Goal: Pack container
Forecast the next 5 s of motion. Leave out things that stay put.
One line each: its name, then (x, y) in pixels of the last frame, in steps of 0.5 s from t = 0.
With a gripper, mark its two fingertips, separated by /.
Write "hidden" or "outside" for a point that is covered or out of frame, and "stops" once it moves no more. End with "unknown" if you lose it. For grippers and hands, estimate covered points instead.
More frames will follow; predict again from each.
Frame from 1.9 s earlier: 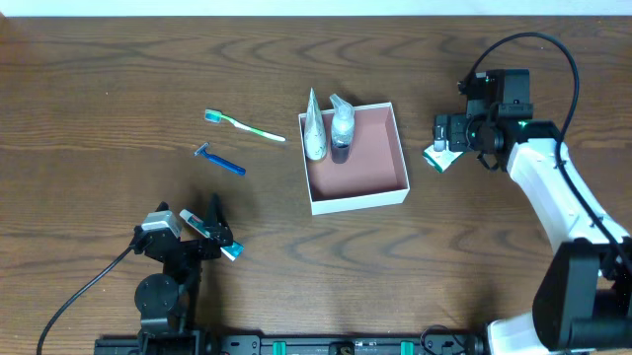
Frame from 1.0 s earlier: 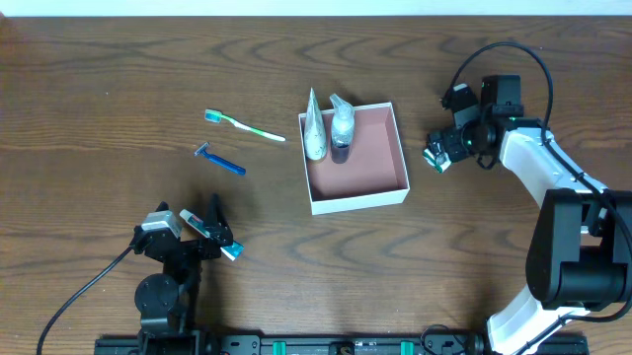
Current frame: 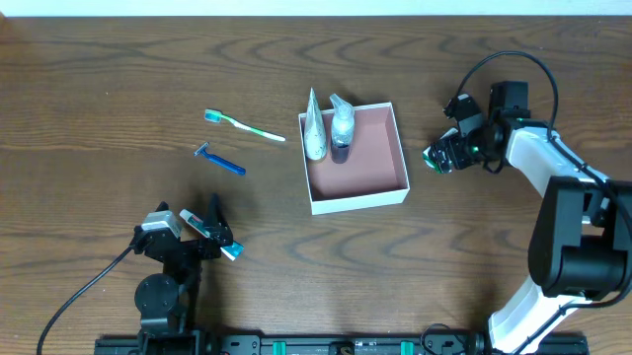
green and white soap box: (445, 151) (445, 150) (442, 151) (441, 149) (440, 147) (438, 147) (437, 147) (437, 145) (444, 143) (440, 124) (403, 113)
robot's right gripper: (431, 155)/(467, 141) (427, 159)/(462, 145) (427, 151)/(460, 148) (424, 134)/(460, 143) (423, 144)/(459, 136) (417, 149)/(452, 137) (418, 146)/(450, 134) (418, 146)/(450, 135) (423, 149)/(454, 145) (421, 114)/(454, 111) (375, 103)/(406, 102)

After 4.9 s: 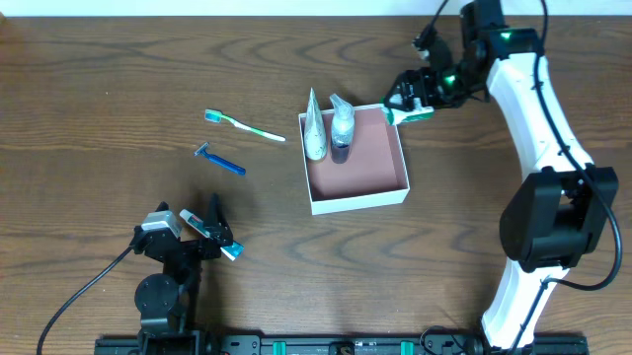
green and white soap box: (408, 109) (381, 129) (368, 143) (367, 148) stops
robot's left gripper: (167, 204)/(214, 196) (167, 204)/(214, 196) (167, 204)/(214, 196) (167, 204)/(214, 196) (167, 204)/(214, 196) (167, 204)/(214, 196) (167, 204)/(214, 196) (170, 207)/(215, 198) (166, 222)/(213, 204) (194, 210)/(234, 192) (195, 229)/(222, 195)
robot's right gripper: (384, 102)/(415, 101) (359, 105)/(393, 104) (362, 103)/(401, 101) (365, 94)/(405, 94) (452, 76)/(494, 89) (519, 103)/(575, 112) stops

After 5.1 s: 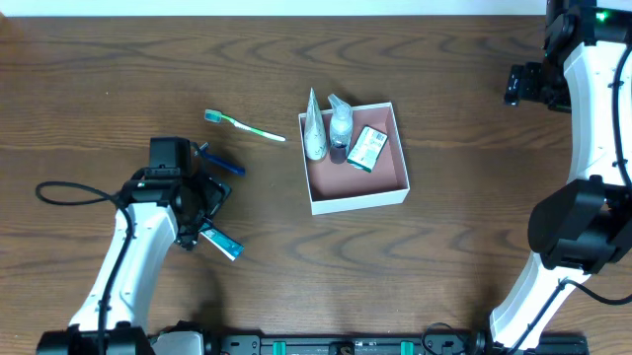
teal toothpaste tube: (212, 236) (212, 236) (212, 236) (215, 232) (220, 223) (246, 179) hidden hidden hidden hidden (350, 189)
robot's left gripper: (196, 231)/(219, 196) (197, 251)/(219, 216) (199, 246)/(216, 227) (206, 233)/(212, 227) (218, 219)/(221, 216) (239, 161)/(247, 160) (294, 141)/(304, 142) (329, 136)/(338, 139) (341, 142)/(347, 148) (338, 152)/(343, 159) (334, 147)/(347, 167)

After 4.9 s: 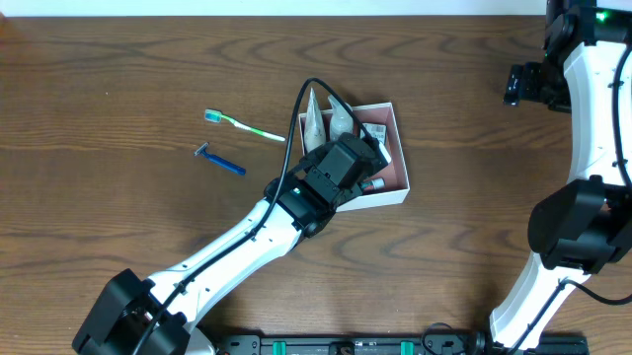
robot's left gripper: (335, 149)/(346, 166) (302, 122)/(338, 145) (157, 140)/(219, 127) (180, 140)/(233, 121) (171, 155)/(213, 128) (193, 163)/(234, 137) (199, 164)/(237, 135) (195, 163)/(229, 130) (203, 180)/(233, 149) (206, 183)/(235, 153) (210, 174)/(238, 144)

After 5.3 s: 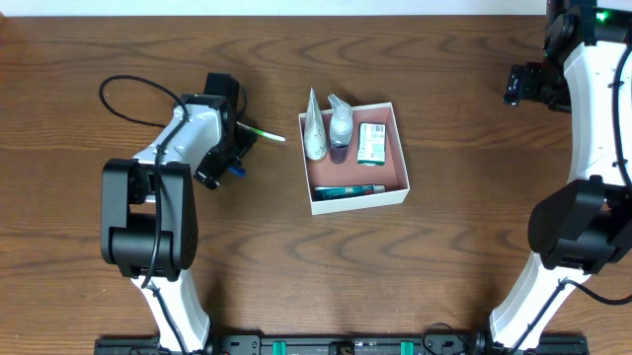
blue razor: (219, 161) (220, 160) (223, 160) (224, 162) hidden hidden hidden hidden hidden (343, 173) (343, 173)
robot's left gripper: (212, 182)/(240, 152) (222, 171)/(230, 162) (224, 171)/(228, 168) (224, 170)/(228, 168) (224, 126)/(230, 125) (309, 138)/(314, 140) (347, 142)/(351, 147) (343, 161)/(347, 175) (346, 147)/(355, 180) (285, 116)/(340, 144) (220, 108)/(283, 103)

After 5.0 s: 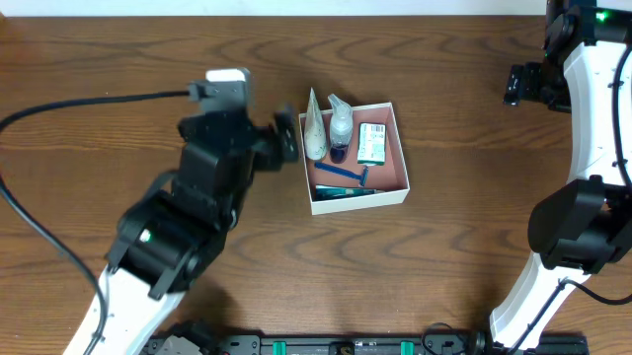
robot's left gripper: (220, 108)/(283, 103) (203, 99)/(241, 64) (223, 136)/(253, 102) (212, 122)/(247, 91) (230, 148)/(263, 121) (226, 147)/(259, 120) (226, 152)/(260, 128) (225, 158)/(259, 135) (227, 162)/(262, 141) (236, 135)/(272, 114) (238, 132)/(274, 112)

